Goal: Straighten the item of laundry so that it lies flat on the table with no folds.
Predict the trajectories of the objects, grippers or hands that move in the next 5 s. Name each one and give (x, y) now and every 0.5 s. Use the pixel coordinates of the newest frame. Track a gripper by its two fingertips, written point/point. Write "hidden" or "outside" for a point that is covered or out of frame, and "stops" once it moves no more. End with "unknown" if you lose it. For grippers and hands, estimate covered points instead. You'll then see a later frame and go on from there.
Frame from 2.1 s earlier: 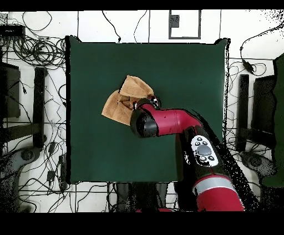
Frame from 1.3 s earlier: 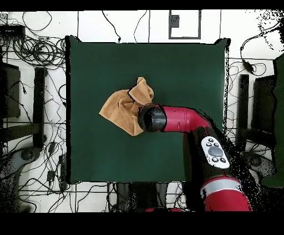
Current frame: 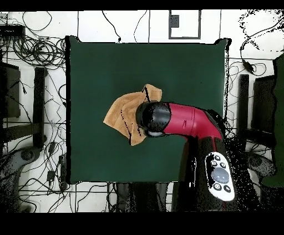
orange towel: (135, 115) (138, 119) (139, 120) (140, 122) (141, 125) (142, 125) (144, 125) (146, 125) (153, 124) (172, 123) (184, 120)
gripper: (155, 120)/(155, 120) (158, 126)/(158, 126) (159, 128)/(159, 128) (164, 134)/(164, 134) (166, 139)/(166, 139) (166, 140)/(166, 140) (171, 136)/(171, 136) (174, 135)/(174, 135) (181, 131)/(181, 131) (205, 129)/(205, 129) (214, 115)/(214, 115)

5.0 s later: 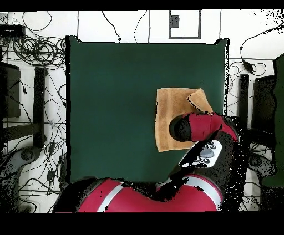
orange towel: (183, 120) (187, 114) (191, 115) (194, 116) (194, 116) (194, 116) (195, 115) (194, 113) (193, 112) (194, 113) (196, 114)
gripper: (214, 114)/(214, 114) (216, 107)/(216, 107) (224, 112)/(224, 112) (225, 113)/(225, 113) (224, 113)/(224, 113) (225, 113)/(225, 113) (226, 110)/(226, 110) (223, 106)/(223, 106) (220, 106)/(220, 106) (222, 109)/(222, 109) (223, 114)/(223, 114)

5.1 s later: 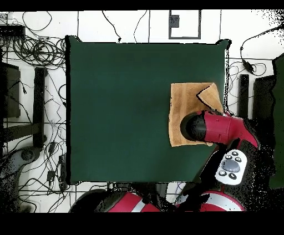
orange towel: (196, 114) (197, 116) (197, 118) (196, 119) (196, 119) (195, 119) (193, 118) (187, 118) (186, 118) (186, 118) (182, 118)
gripper: (223, 115)/(223, 115) (223, 121)/(223, 121) (223, 124)/(223, 124) (222, 123)/(222, 123) (222, 123)/(222, 123) (220, 122)/(220, 122) (209, 120)/(209, 120) (193, 119)/(193, 119) (195, 119)/(195, 119) (191, 121)/(191, 121) (180, 121)/(180, 121)

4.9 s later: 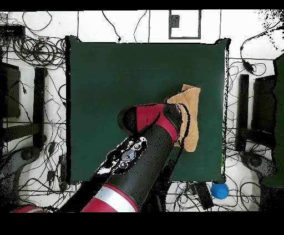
orange towel: (183, 118) (179, 119) (176, 119) (175, 119) (172, 118) (164, 117) (158, 116) (158, 116) (157, 116) (157, 115) (155, 115)
gripper: (183, 121)/(183, 121) (171, 120)/(171, 120) (168, 120)/(168, 120) (168, 122)/(168, 122) (162, 126)/(162, 126) (154, 123)/(154, 123) (148, 120)/(148, 120) (148, 121)/(148, 121) (149, 122)/(149, 122) (145, 121)/(145, 121) (141, 121)/(141, 121)

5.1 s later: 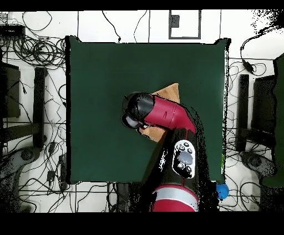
orange towel: (155, 115) (154, 115) (153, 115) (150, 115) (147, 115) (147, 115) (146, 116) (144, 116) (142, 117) (140, 117) (134, 117)
gripper: (141, 121)/(141, 121) (140, 122)/(140, 122) (140, 122)/(140, 122) (132, 121)/(132, 121) (129, 120)/(129, 120) (129, 121)/(129, 121) (127, 122)/(127, 122) (125, 124)/(125, 124) (125, 124)/(125, 124) (121, 123)/(121, 123) (112, 121)/(112, 121)

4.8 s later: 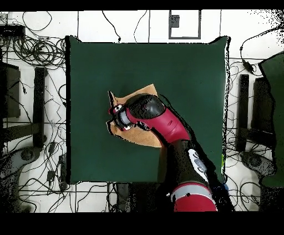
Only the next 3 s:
orange towel: (135, 117) (130, 117) stops
gripper: (114, 122)/(114, 122) (108, 121)/(108, 121) (107, 123)/(107, 123) (109, 123)/(109, 123) (110, 124)/(110, 124) (110, 123)/(110, 123) (107, 124)/(107, 124)

